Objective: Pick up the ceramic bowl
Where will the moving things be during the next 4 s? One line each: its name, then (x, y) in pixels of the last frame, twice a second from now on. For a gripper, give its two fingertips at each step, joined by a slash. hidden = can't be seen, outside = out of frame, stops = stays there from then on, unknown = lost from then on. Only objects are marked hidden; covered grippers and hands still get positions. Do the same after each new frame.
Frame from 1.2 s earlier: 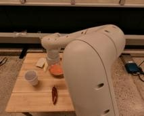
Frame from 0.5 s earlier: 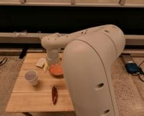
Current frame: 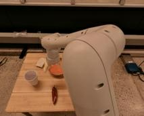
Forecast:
robot's right gripper: (45, 72)/(60, 67) (45, 72)/(60, 67) (50, 68)/(64, 64) (56, 67)/(69, 64) (58, 68)/(70, 65) (60, 68)/(71, 66) (63, 68)/(67, 67) (66, 65)/(67, 65) (67, 62)/(68, 62)

